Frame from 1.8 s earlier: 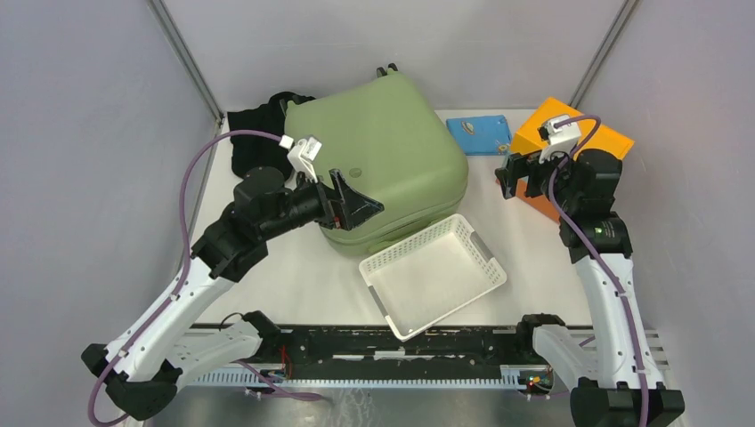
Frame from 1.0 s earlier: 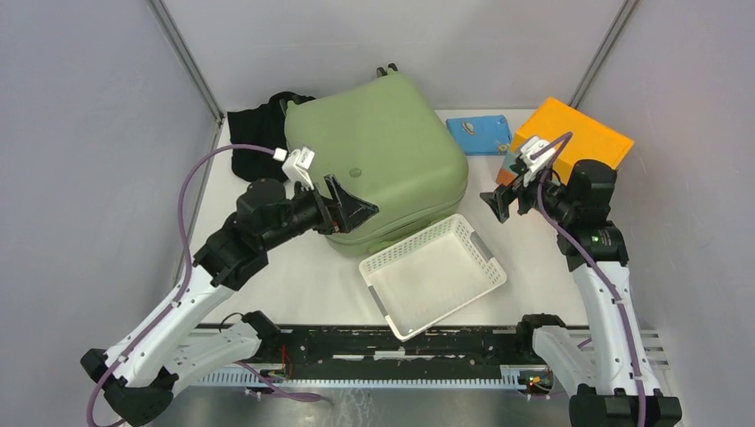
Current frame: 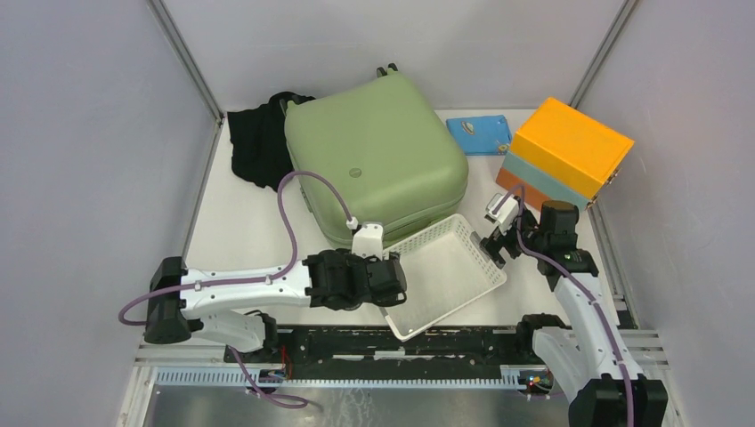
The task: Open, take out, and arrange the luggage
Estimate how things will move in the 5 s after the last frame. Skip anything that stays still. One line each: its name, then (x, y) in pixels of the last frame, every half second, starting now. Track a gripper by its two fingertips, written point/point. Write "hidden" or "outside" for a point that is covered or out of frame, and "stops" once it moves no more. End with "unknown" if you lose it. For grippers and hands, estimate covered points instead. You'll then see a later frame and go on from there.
white plastic basket: (433, 275) (433, 275) (440, 291) (447, 288) (419, 232) (356, 191) (285, 185) (227, 186) (236, 205) (239, 213) (239, 213)
robot's left gripper: (358, 282)/(391, 285) (365, 287)/(392, 287) (377, 289)/(378, 289) (378, 270)/(380, 270) (356, 205)/(357, 205) (267, 132)/(269, 132) (172, 171)/(172, 170) (195, 239)/(196, 238) (208, 266)/(212, 250) (231, 231)/(243, 204) (351, 221)/(372, 225)
robot's right gripper: (480, 246)/(500, 219) (479, 245)/(499, 218) (475, 249)/(493, 221) (483, 205)/(504, 172) (507, 158)/(541, 133) (503, 175)/(533, 157) (487, 206)/(511, 187) (480, 219)/(502, 199) (474, 224)/(492, 205) (473, 226)/(490, 205) (473, 239)/(486, 212)

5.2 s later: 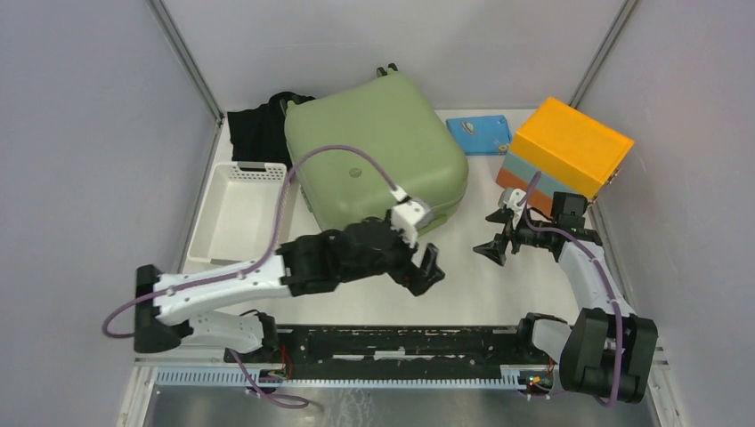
green hard-shell suitcase: (376, 162) (376, 162) (376, 162) (376, 162) (376, 162) (380, 170) (387, 186) (394, 203) stops
robot's left gripper: (416, 247)/(441, 270) (435, 239)/(455, 262) (422, 227)/(438, 246) (418, 224)/(426, 234) (417, 233)/(419, 237) (418, 248)/(419, 252) (419, 287)/(420, 292) (445, 285)/(453, 313) (380, 186)/(410, 204) (280, 157)/(307, 144) (307, 167)/(325, 155)
robot's right gripper: (474, 247)/(485, 219) (480, 239)/(495, 212) (482, 236)/(498, 210) (485, 238)/(502, 212) (484, 239)/(500, 214) (489, 238)/(507, 214) (491, 237)/(511, 214) (491, 237)/(511, 213) (494, 233)/(513, 208) (496, 240)/(504, 206) (483, 241)/(486, 206)

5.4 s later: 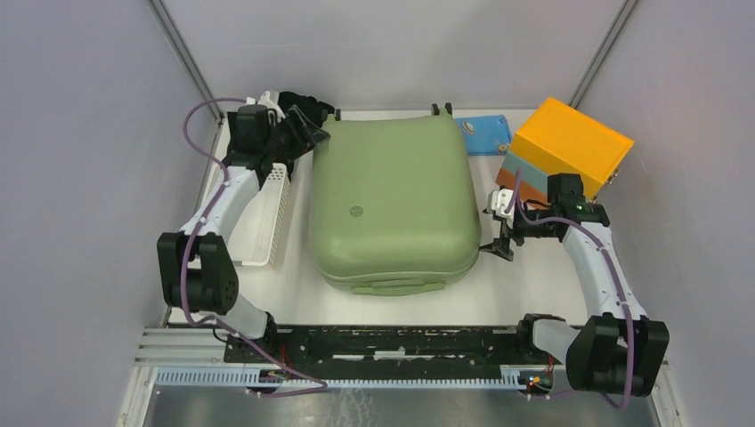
green hard-shell suitcase: (394, 202) (397, 196) (398, 195) (380, 190) (369, 188) stops
robot's left gripper: (316, 147)/(331, 137) (339, 123)/(354, 114) (305, 121)/(322, 113) (285, 160)/(292, 157) (269, 186)/(280, 182) (279, 211)/(303, 200) (281, 215)/(305, 203) (274, 223)/(296, 206) (273, 230)/(291, 212) (273, 236)/(289, 221) (271, 239)/(287, 224)
robot's right gripper: (477, 247)/(482, 212) (473, 255)/(478, 222) (471, 256)/(476, 225) (447, 263)/(446, 237) (429, 264)/(424, 235) (471, 203)/(480, 172) (476, 183)/(485, 153) (475, 156)/(474, 121) (465, 162)/(458, 129) (463, 159)/(454, 132) (464, 158)/(457, 138)

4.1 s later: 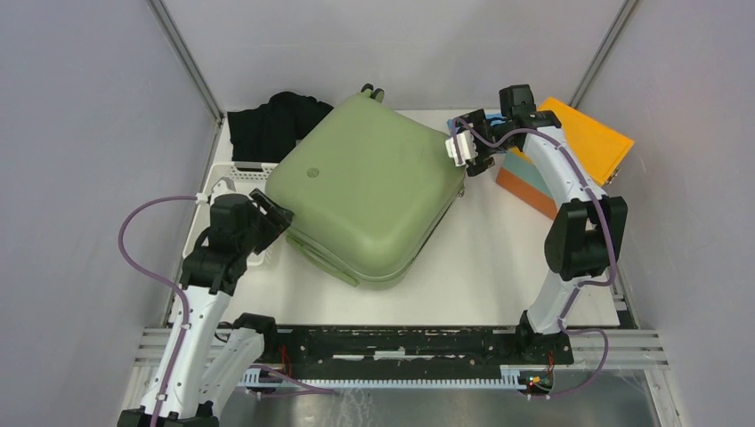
green hard-shell suitcase: (367, 188) (367, 189) (367, 191) (368, 191) (377, 186) (385, 182) (385, 182) (385, 182) (385, 182) (387, 180) (390, 176)
robot's left gripper: (274, 230)/(291, 213) (273, 239)/(289, 224) (271, 239)/(287, 224) (267, 223)/(285, 209) (269, 201)/(287, 189) (274, 187)/(293, 176) (262, 181)/(289, 168) (281, 199)/(302, 192) (292, 205)/(303, 201) (299, 201)/(307, 197) (304, 166)/(312, 163)
robot's right gripper: (464, 160)/(456, 128) (463, 158)/(454, 134) (465, 161)/(459, 141) (472, 187)/(470, 166) (471, 216)/(477, 181) (476, 213)/(487, 175) (483, 193)/(491, 156) (494, 208)/(490, 173) (492, 202)/(486, 171) (490, 200)/(487, 180) (483, 221)/(483, 201)

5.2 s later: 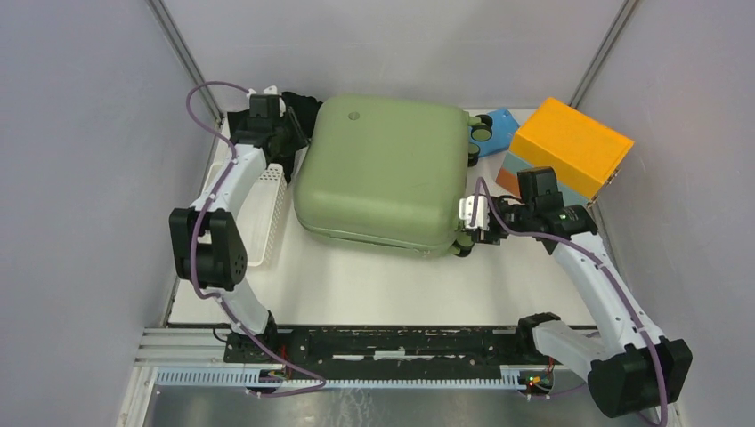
green hard-shell suitcase: (385, 175) (385, 175) (385, 175) (384, 175) (392, 167) (396, 161) stops
robot's left gripper: (302, 145)/(310, 142) (279, 141)/(296, 135) (304, 197)/(307, 196) (312, 225)/(312, 225) (311, 190)/(311, 190) (306, 174)/(310, 172) (293, 176)/(307, 173) (345, 222)/(360, 224) (359, 249)/(376, 257) (361, 249)/(376, 256) (362, 241)/(371, 246)
robot's right gripper: (465, 234)/(466, 213) (467, 241)/(471, 203) (472, 218)/(483, 183) (458, 219)/(463, 202) (437, 242)/(439, 223) (418, 252)/(417, 233) (424, 254)/(421, 225) (450, 268)/(452, 237) (453, 271)/(456, 238) stops

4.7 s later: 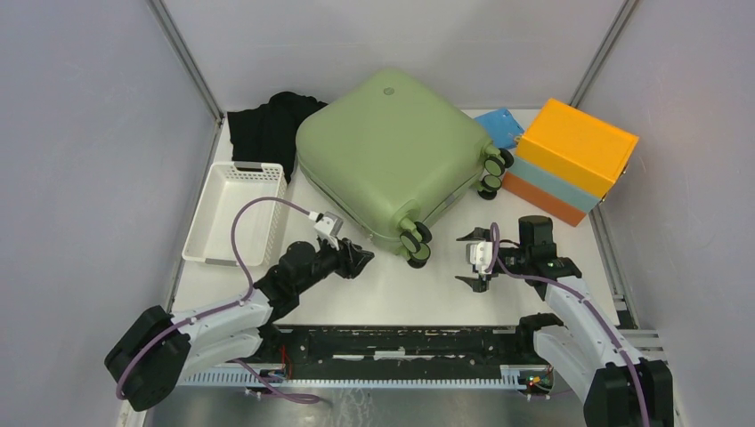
robot's left gripper: (362, 247)/(373, 252) (363, 240)/(371, 244) (367, 239)/(374, 243) (370, 237)/(373, 239) (371, 239)/(374, 240) (375, 239)/(375, 239) (377, 243)/(377, 243) (384, 247)/(384, 247) (388, 249)/(388, 249) (393, 250)/(393, 250) (401, 252)/(401, 252)

